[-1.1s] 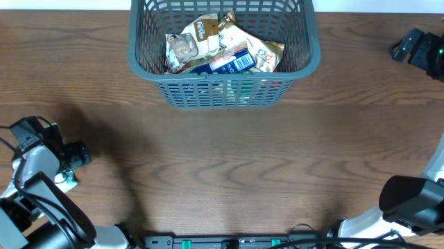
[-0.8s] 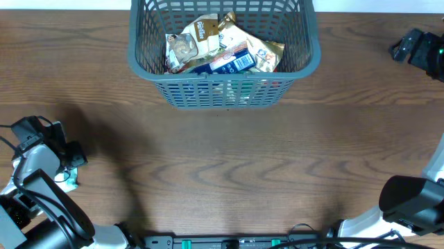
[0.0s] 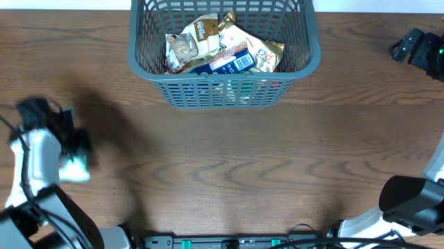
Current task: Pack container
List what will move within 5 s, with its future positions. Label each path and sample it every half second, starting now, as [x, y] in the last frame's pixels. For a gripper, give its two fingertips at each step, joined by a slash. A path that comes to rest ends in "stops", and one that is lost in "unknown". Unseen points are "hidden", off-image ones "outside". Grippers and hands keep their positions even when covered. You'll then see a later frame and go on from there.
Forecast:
small teal packet: [71, 167] [76, 50] hidden [176, 64] [172, 64] stops
robot's left gripper: [78, 149]/[81, 148] [88, 7]/[93, 9] [183, 6]/[184, 10] [202, 28]/[207, 60] [128, 4]/[166, 28] [56, 60]/[108, 62] [73, 121]/[120, 122] [78, 138]/[125, 140] stops
robot's right gripper: [397, 50]/[434, 69] [397, 52]/[434, 70] [397, 52]/[433, 70] [396, 53]/[433, 71] [404, 28]/outside [370, 31]/[413, 40] [354, 75]/[401, 81] [333, 135]/[377, 136] [329, 160]/[372, 161] [329, 153]/[372, 153] [311, 137]/[350, 132]

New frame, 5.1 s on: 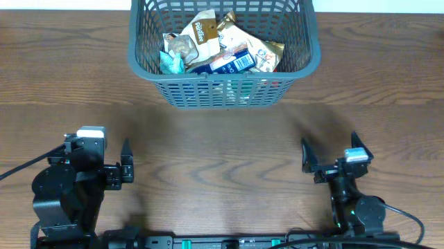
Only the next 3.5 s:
robot's left gripper: [79, 139]/[126, 141] [79, 139]/[126, 141] [79, 139]/[126, 141] [84, 168]/[133, 172] [99, 137]/[144, 142] [115, 136]/[154, 141] stops

